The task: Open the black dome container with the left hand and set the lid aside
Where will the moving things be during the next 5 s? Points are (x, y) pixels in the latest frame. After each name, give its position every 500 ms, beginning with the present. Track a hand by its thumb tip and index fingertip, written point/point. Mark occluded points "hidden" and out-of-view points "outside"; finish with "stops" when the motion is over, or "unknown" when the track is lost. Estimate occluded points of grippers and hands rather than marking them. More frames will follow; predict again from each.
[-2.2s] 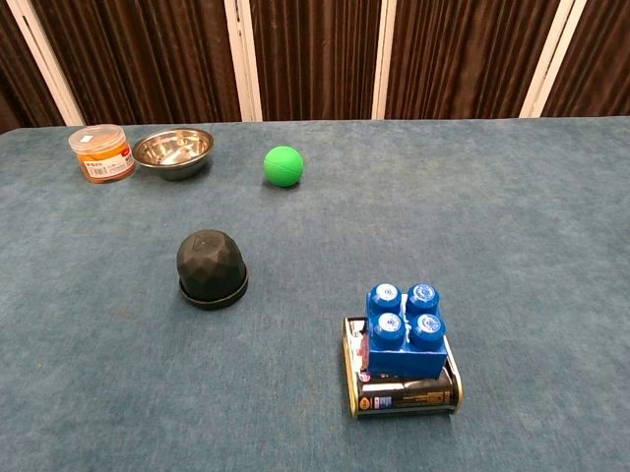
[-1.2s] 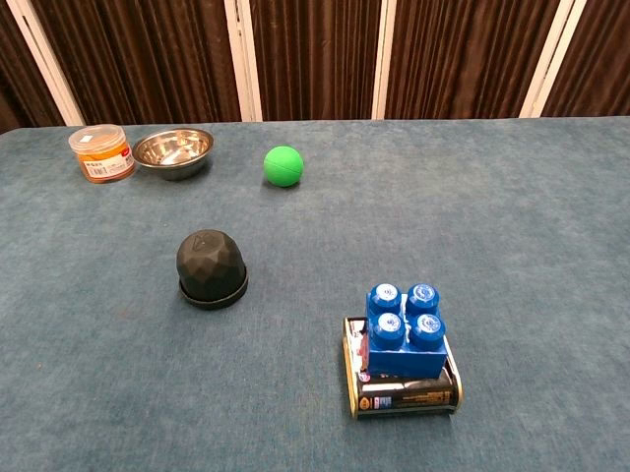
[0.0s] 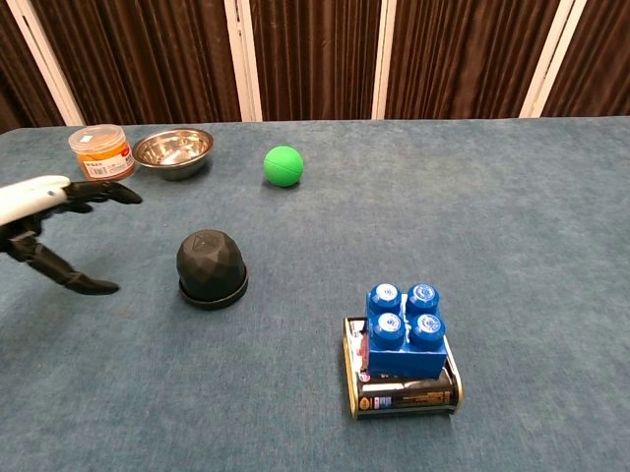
black faceted dome lid: (211, 265) (211, 265) (211, 265) (212, 265) (213, 264) (208, 241) (176, 160) (142, 93) (175, 104) (108, 87) (90, 59)
black round base tray with dice: (214, 282) (214, 282) (214, 282) (215, 282) (216, 281) (213, 257) (181, 169) (148, 99) (195, 130) (122, 108) (104, 81)
left robot hand: (117, 288)/(140, 201) (181, 308)/(200, 224) (201, 315)/(219, 233) (216, 315)/(231, 238) (222, 309)/(231, 238) (215, 285)/(228, 214) (174, 209)/(208, 129) (132, 135)/(177, 59) (189, 133)/(202, 84) (120, 150)/(128, 41) (99, 121)/(108, 15)

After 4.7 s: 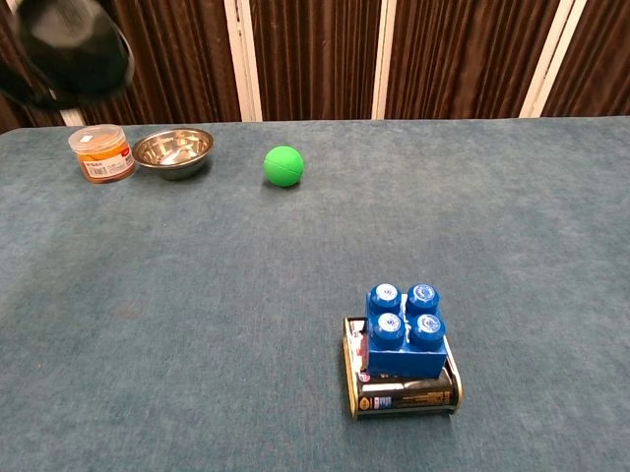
black faceted dome lid: (71, 45) (103, 69) (99, 81) (124, 149) (161, 201) (168, 223) (167, 239) (169, 246) (170, 247) (170, 246) (173, 241)
black round base tray with dice: (84, 63) (118, 92) (116, 104) (134, 164) (167, 215) (173, 239) (171, 255) (173, 261) (174, 263) (174, 261) (179, 260)
left robot hand: (74, 103)/(93, 5) (116, 133)/(118, 22) (116, 134)/(108, 35) (131, 196)/(147, 119) (166, 244)/(180, 172) (172, 266)/(188, 196) (170, 280)/(189, 214) (170, 285)/(194, 212) (169, 271)/(196, 197) (164, 267)/(191, 198) (169, 267)/(194, 205)

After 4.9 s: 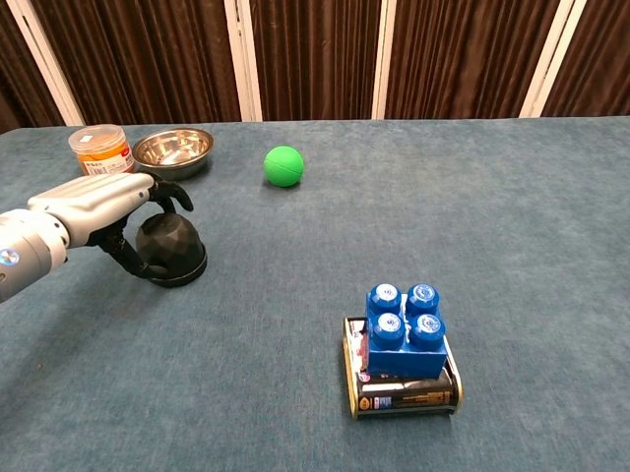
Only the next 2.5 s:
black faceted dome lid: (169, 246) (189, 220) (246, 227) (287, 261) stops
black round base tray with dice: (174, 262) (199, 254) stops
left robot hand: (165, 272)/(191, 209) (183, 245)/(205, 189) (247, 253)/(260, 194) (282, 297)/(305, 223) (251, 242)/(286, 140) outside

